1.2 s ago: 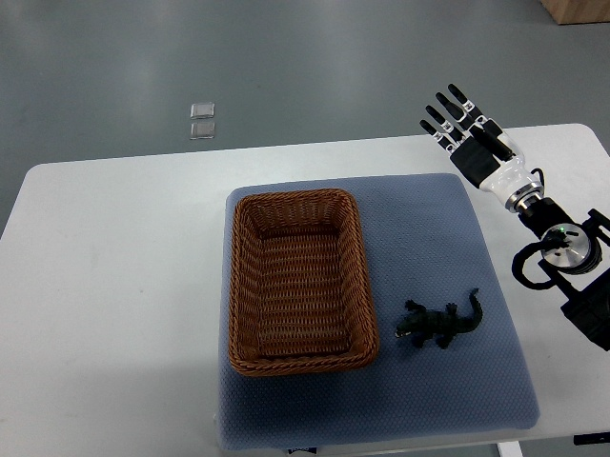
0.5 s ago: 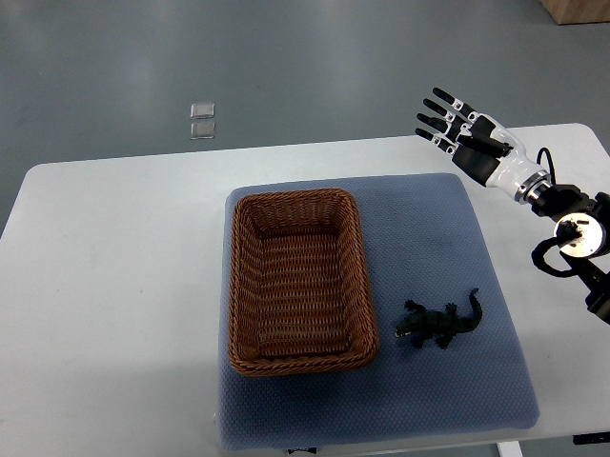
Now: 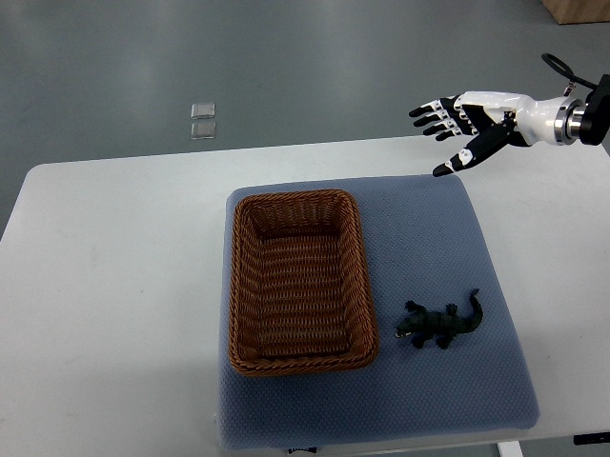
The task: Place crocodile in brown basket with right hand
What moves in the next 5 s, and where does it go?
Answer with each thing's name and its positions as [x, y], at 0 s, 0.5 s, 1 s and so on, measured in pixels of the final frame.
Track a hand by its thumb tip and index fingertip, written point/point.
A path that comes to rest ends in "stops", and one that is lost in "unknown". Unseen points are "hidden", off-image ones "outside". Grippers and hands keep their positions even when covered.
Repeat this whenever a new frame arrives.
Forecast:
dark toy crocodile: [439, 322] [439, 322] [439, 322] [439, 322] [439, 322] [439, 322] [439, 321] [441, 313] [449, 291] [444, 256] [381, 213]
black and white robot hand: [436, 172]/[412, 113] [459, 231]/[421, 175] [482, 289]/[430, 238] [486, 319]/[432, 271] [479, 330]/[429, 285] [470, 337]/[427, 297] [463, 336]/[426, 305] [464, 326]/[434, 300] [476, 305]/[446, 279] [473, 268]/[442, 243] [411, 225]/[380, 198]

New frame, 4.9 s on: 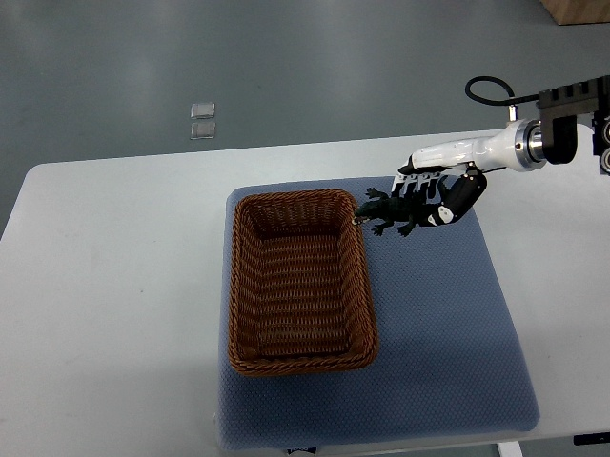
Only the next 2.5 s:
dark toy crocodile: [396, 210] [318, 226] [293, 249] [297, 271] [298, 279] [298, 279]
black and white robot hand: [426, 222]/[395, 195] [346, 236]/[316, 211] [319, 257]/[288, 233] [326, 260]/[290, 230] [337, 189]/[308, 141] [416, 86]/[395, 36]

